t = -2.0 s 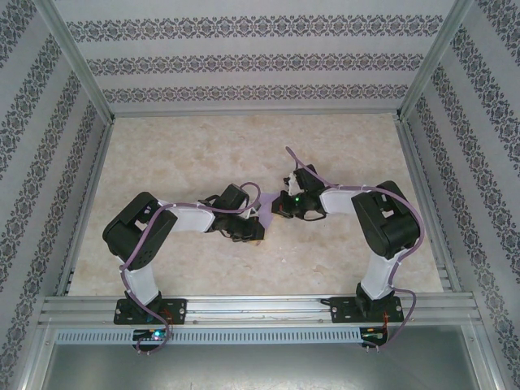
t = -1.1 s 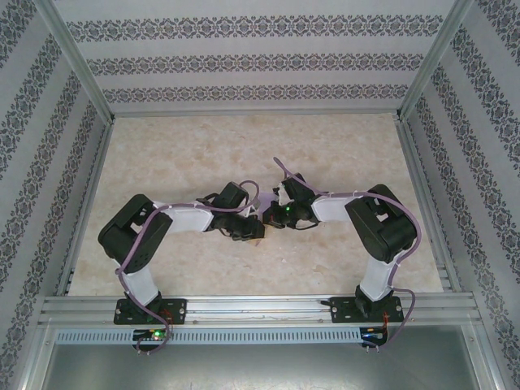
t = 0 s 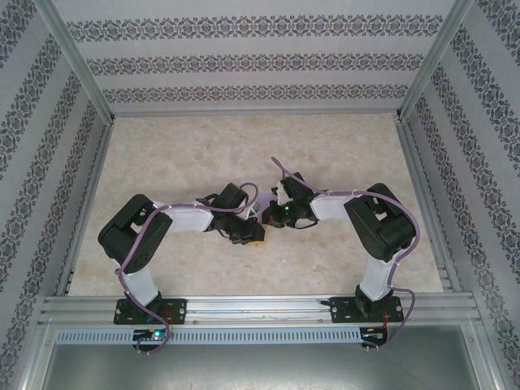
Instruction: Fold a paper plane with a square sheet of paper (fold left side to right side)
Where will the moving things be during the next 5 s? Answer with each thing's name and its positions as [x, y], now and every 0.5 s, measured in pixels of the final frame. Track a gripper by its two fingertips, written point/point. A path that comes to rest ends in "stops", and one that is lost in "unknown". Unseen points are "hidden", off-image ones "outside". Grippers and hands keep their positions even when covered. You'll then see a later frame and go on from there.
robot's right gripper: [262, 223]/[262, 223] [263, 224]/[263, 224] [263, 224]/[263, 224] [263, 224]/[263, 224] [263, 224]/[263, 224] [263, 224]/[263, 224] [263, 224]/[263, 224] [263, 224]/[263, 224] [263, 224]/[263, 224] [262, 223]/[262, 223] [269, 209]/[269, 209]

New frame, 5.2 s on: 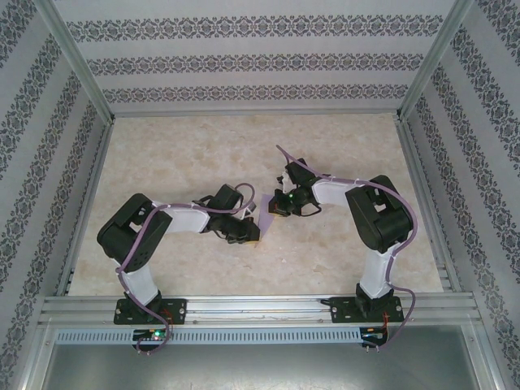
purple paper plane: [266, 214] [266, 214] [266, 214] [270, 210] [270, 209] [271, 209] [271, 209] [273, 205] [281, 196] [279, 191] [261, 201]
robot's left gripper: [259, 240]/[260, 240] [267, 230]/[268, 230] [261, 242]/[262, 241] [250, 251]/[252, 250] [231, 212]/[239, 212] [195, 197]/[213, 197] [191, 199]/[209, 198] [191, 200]/[209, 200] [177, 193]/[198, 192] [174, 189]/[197, 187] [183, 193]/[204, 192]
robot's right gripper: [270, 213]/[270, 213] [270, 213]/[270, 213] [270, 213]/[270, 213] [273, 206]/[273, 206] [273, 187]/[287, 189] [267, 203]/[280, 204] [269, 206]/[278, 207] [274, 206]/[274, 206] [283, 195]/[283, 195] [291, 192]/[291, 192] [264, 203]/[264, 203]

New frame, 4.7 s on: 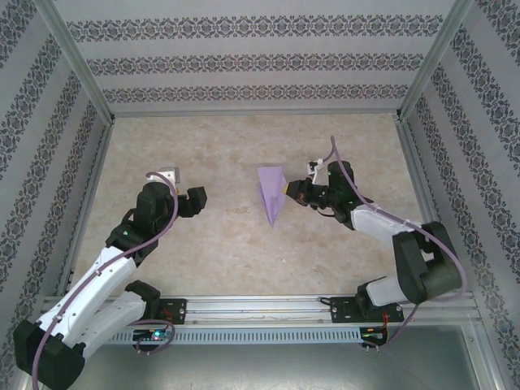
purple paper plane: [272, 191] [251, 210] [252, 211] [250, 211] [245, 210] [245, 210] [245, 210] [248, 211] [251, 212] stops
robot's left gripper: [178, 190]/[201, 189] [183, 193]/[205, 192] [184, 194]/[205, 193] [184, 194]/[206, 193] [182, 193]/[205, 192] [178, 192]/[200, 190] [171, 196]/[194, 194] stops
robot's right gripper: [283, 191]/[283, 191] [259, 210]/[259, 210] [260, 209]/[262, 210] [262, 207]/[267, 209] [267, 203]/[277, 207] [258, 202]/[273, 202] [231, 215]/[245, 213] [241, 221]/[256, 217] [244, 223]/[261, 218] [246, 222]/[261, 219] [249, 223]/[260, 220]

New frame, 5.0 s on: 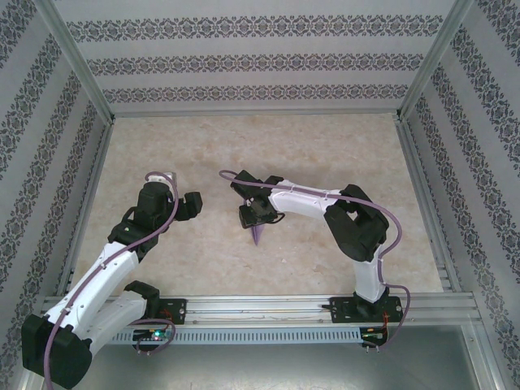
purple paper plane: [254, 213] [254, 213] [254, 213] [254, 213] [255, 213] [261, 199] [266, 186] [278, 170] [281, 170] stops
robot's left gripper: [172, 199]/[196, 196] [173, 199]/[197, 197] [174, 200]/[197, 197] [174, 200]/[197, 197] [174, 200]/[197, 197] [174, 200]/[197, 197] [173, 199]/[198, 197] [172, 199]/[200, 197] [184, 197]/[209, 197] [186, 199]/[211, 198] [185, 195]/[210, 193]
robot's right gripper: [249, 223]/[260, 220] [251, 220]/[261, 217] [251, 221]/[261, 218] [253, 222]/[260, 220] [254, 224]/[260, 222] [256, 223]/[259, 223] [266, 205]/[266, 205] [281, 176]/[281, 176] [282, 181]/[283, 181] [278, 183]/[285, 183] [277, 184]/[286, 184]

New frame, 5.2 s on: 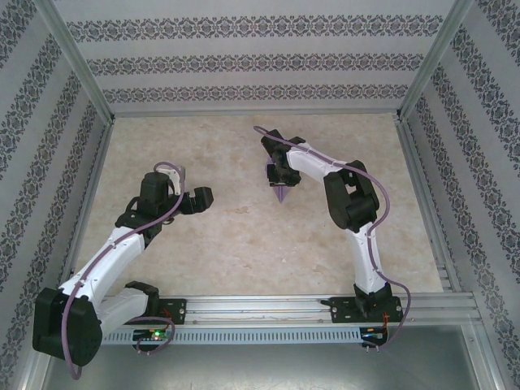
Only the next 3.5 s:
robot's left gripper: [184, 195]/[209, 193] [184, 191]/[209, 189] [180, 190]/[205, 188] [159, 186]/[185, 179] [146, 194]/[174, 189] [156, 186]/[183, 186] [160, 185]/[187, 187] [161, 180]/[187, 183]
robot's right gripper: [277, 184]/[286, 184] [278, 184]/[287, 184] [275, 181]/[288, 180] [289, 182]/[319, 178] [348, 185]/[379, 190] [345, 193]/[373, 196] [342, 178]/[369, 180] [338, 177]/[365, 178]

